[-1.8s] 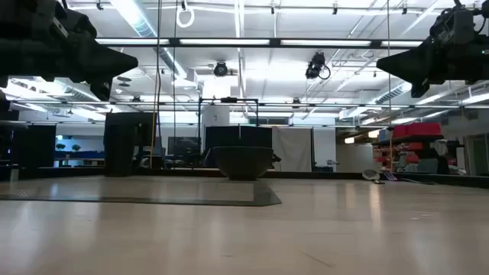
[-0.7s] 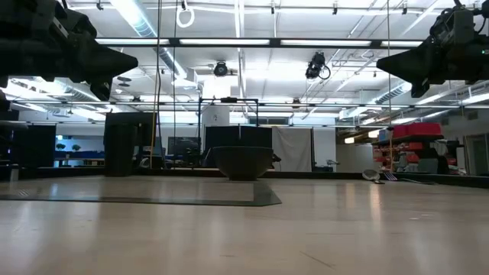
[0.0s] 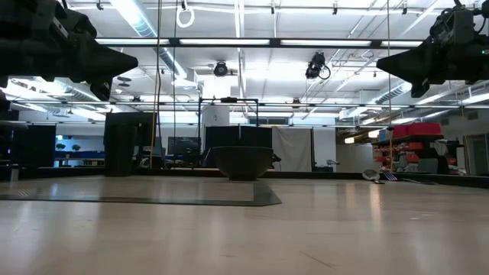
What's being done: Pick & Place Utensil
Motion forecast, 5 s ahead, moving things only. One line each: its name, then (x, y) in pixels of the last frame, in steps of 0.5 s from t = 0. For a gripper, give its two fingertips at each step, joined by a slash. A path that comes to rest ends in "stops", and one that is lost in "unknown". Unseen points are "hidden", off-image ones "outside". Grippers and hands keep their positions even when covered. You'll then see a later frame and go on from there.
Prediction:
dark bowl: (243, 163) (243, 163) (243, 163) (243, 163) (243, 163) (243, 163) (243, 163) (237, 155) (204, 132) (151, 129) (124, 148)
robot's left gripper: (138, 65)/(137, 63) (138, 52)/(137, 50) (145, 23)/(144, 21) (207, 59)/(207, 57) (241, 99)/(238, 94) (245, 138)/(245, 137) (241, 152)/(241, 152) (243, 151)/(243, 151) (202, 119)/(202, 119) (146, 101)/(146, 101) (137, 130)/(137, 130)

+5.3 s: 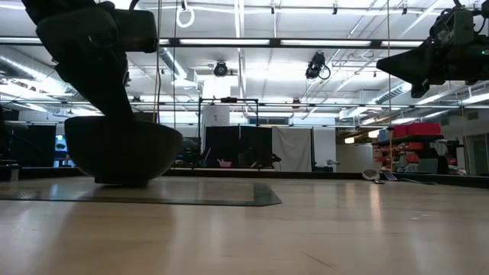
robot's left gripper: (133, 131)/(133, 131) (119, 136)/(119, 136) (120, 137)/(118, 135) (147, 101)/(153, 92) (137, 114)/(159, 108) (93, 123)/(128, 129) (96, 133)/(131, 134) (101, 132)/(135, 132) (101, 140)/(135, 141) (101, 136)/(132, 139) (113, 134)/(140, 137)

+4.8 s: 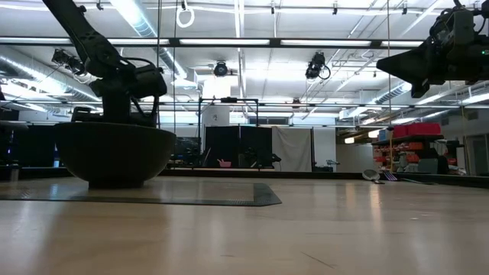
tall dark cup: hidden (170, 121) (200, 111) (233, 120) (240, 137) (238, 145) (233, 145) (231, 144) (227, 144) stops
robot's left gripper: (101, 138)/(129, 140) (136, 118)/(161, 117) (201, 95)/(215, 87) (230, 112)/(245, 104) (238, 128)/(254, 123) (236, 131)/(250, 129) (234, 125)/(248, 121) (231, 131)/(245, 126) (223, 138)/(238, 134) (216, 141)/(228, 137) (221, 133)/(235, 131)

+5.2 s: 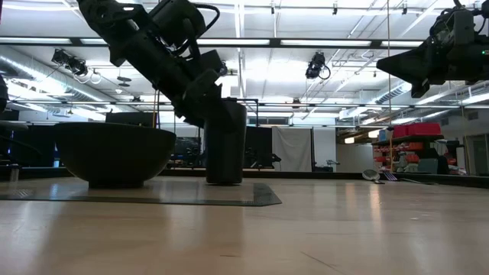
robot's left gripper: (222, 132)/(235, 130) (230, 122)/(242, 120) (231, 132)/(242, 133) (228, 138)/(240, 141) (221, 144)/(232, 144) (216, 145)/(225, 147) (190, 142)/(192, 147) (181, 106)/(186, 98) (164, 30)/outside (146, 16)/outside (146, 16)/outside
robot's right gripper: (377, 65)/(376, 67) (377, 65)/(376, 67) (377, 66)/(376, 67) (377, 66)/(376, 67) (377, 66)/(376, 67) (377, 66)/(376, 67) (377, 66)/(376, 67) (377, 66)/(376, 67) (377, 65)/(376, 66) (385, 25)/(384, 27) (362, 25)/(362, 26)

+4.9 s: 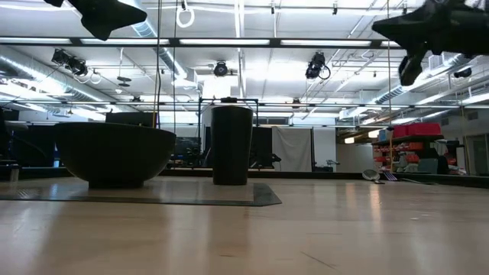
orange straw: hidden hidden hidden hidden hidden (484, 196) (374, 108) (253, 37) (232, 46) (232, 70) (231, 91)
robot's right gripper: (370, 27)/(370, 27) (379, 74)/(379, 75) outside outside outside outside (280, 34)/(280, 35) outside outside (216, 26)/(216, 26) (224, 48)/(225, 48)

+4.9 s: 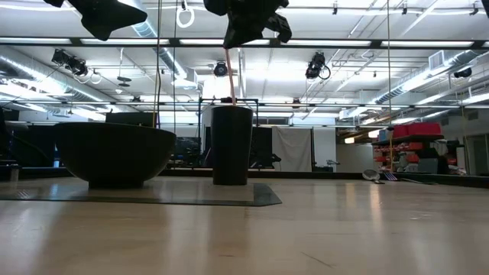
orange straw: (231, 89) (229, 102) (234, 102) (238, 102) stops
metal spoon: (373, 176) (373, 176) (373, 176) (373, 176) (373, 176) (373, 176) (373, 176) (373, 176) (367, 137) (377, 98) (312, 50)
robot's left gripper: (146, 16)/outside (146, 16)/outside (146, 16)/outside (146, 16)/outside (146, 16)/outside (146, 16)/outside (146, 16)/outside (146, 16)/outside (146, 16)/outside outside outside
robot's right gripper: (224, 47)/(224, 47) (218, 42)/(230, 47) (272, 23)/(288, 30) (324, 94)/(343, 91) (358, 157)/(376, 153) (375, 182)/(385, 182) (377, 184)/(382, 184) (375, 185)/(377, 185) (372, 143)/(373, 143) (368, 102)/(369, 102) (359, 43)/(360, 44)

